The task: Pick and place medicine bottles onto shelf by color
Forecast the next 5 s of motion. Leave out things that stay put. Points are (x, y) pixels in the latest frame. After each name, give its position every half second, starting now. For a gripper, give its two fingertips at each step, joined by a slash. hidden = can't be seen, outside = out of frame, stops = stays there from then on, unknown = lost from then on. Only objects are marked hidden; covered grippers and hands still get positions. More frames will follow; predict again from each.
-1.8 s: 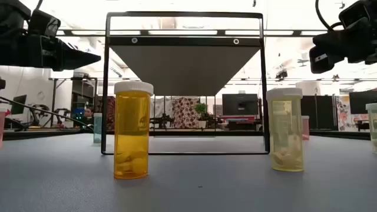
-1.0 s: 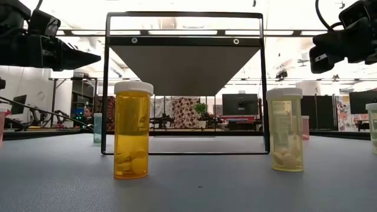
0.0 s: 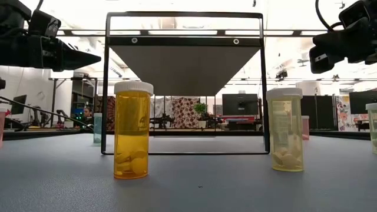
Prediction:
robot's left gripper: (99, 64)/(99, 64) (99, 64)/(99, 64) (99, 64)/(99, 64) (99, 64)/(99, 64) (97, 24)/(97, 24) (90, 6)/(90, 6) (88, 2)/(88, 2) stops
robot's right gripper: (297, 57)/(297, 57) (297, 57)/(297, 57) (294, 58)/(294, 58) (278, 49)/(278, 49) (276, 40)/(276, 40) (267, 20)/(267, 20) (248, 33)/(248, 33) (277, 62)/(277, 62) (285, 86)/(291, 85) (282, 105)/(295, 103) (285, 113)/(297, 111)

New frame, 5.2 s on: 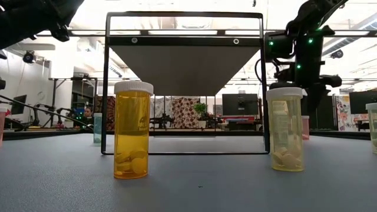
pink medicine bottle: (304, 128) (304, 128) (291, 106) (271, 70) (251, 34) hidden hidden hidden hidden hidden hidden
robot's right gripper: (285, 115)/(297, 111) (286, 119)/(295, 116) (287, 118)/(293, 117) (276, 80)/(280, 79) (239, 31)/(243, 34) (198, 31)/(201, 34) (170, 58)/(173, 59) (170, 65)/(174, 65) (172, 51)/(178, 53) (197, 35)/(199, 36) (193, 54)/(193, 54)

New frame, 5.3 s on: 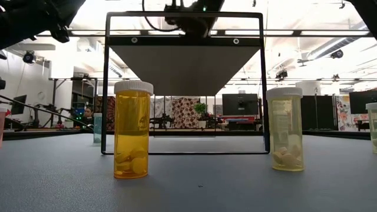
robot's left gripper: (89, 4)/(89, 4) (90, 6)/(90, 6) (90, 6)/(90, 6) (90, 6)/(90, 6) (90, 6)/(90, 6) (90, 6)/(90, 6) (90, 6)/(90, 6) (91, 9)/(91, 9) outside outside outside
robot's right gripper: (177, 69)/(177, 69) (173, 78)/(173, 78) (171, 81)/(171, 81) (169, 84)/(169, 84) (172, 83)/(172, 83) (167, 81)/(167, 81) (164, 77)/(164, 77) (166, 69)/(166, 69) (188, 32)/(188, 32) (221, 19)/(221, 19) (243, 30)/(243, 30)

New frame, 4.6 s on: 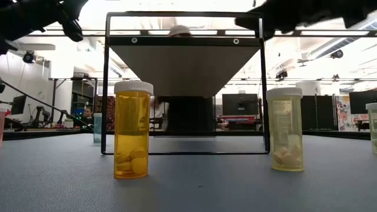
blue medicine bottle: (99, 128) (99, 128) (99, 128) (99, 128) (99, 128) (99, 128) (99, 128) (100, 126) (103, 112) (108, 84) (137, 27)
robot's left gripper: outside outside outside (116, 29)/(116, 29) (95, 71)/(94, 69) (97, 94)/(94, 96) (100, 107)/(98, 109) (101, 112)/(99, 114) (101, 112)/(99, 114) (106, 74)/(106, 73) (149, 19)/(151, 14)
robot's right gripper: (226, 25)/(226, 25) (247, 27)/(247, 27) (259, 29)/(259, 29) (257, 33)/(257, 33) (258, 36)/(258, 36) stops

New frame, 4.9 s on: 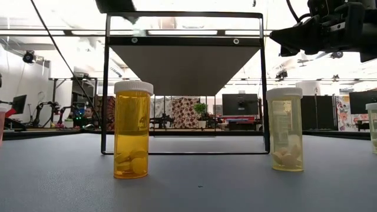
robot's left gripper: (135, 22)/(136, 18) (175, 46)/(178, 44) (175, 54)/(178, 51) (170, 44)/(174, 38) (161, 26)/(161, 18) outside outside outside stops
robot's right gripper: (258, 38)/(258, 38) (257, 36)/(257, 36) (257, 37)/(257, 37) (257, 37)/(257, 37) (259, 40)/(259, 40) (227, 8)/(227, 8) (189, 21)/(189, 21) (171, 56)/(171, 56) (172, 64)/(172, 64) (173, 69)/(173, 69) (174, 71)/(174, 71)

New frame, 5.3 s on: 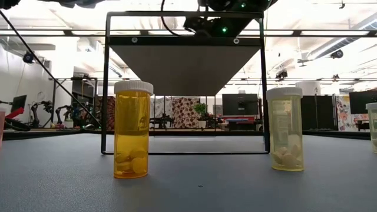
robot's right gripper: (180, 77)/(180, 77) (182, 79)/(182, 79) (180, 75)/(180, 75) (180, 76)/(180, 76) (180, 77)/(180, 77) (182, 78)/(182, 78) (182, 79)/(182, 79) (183, 80)/(183, 80) (192, 79)/(192, 79) (196, 61)/(196, 61) (229, 33)/(229, 33)

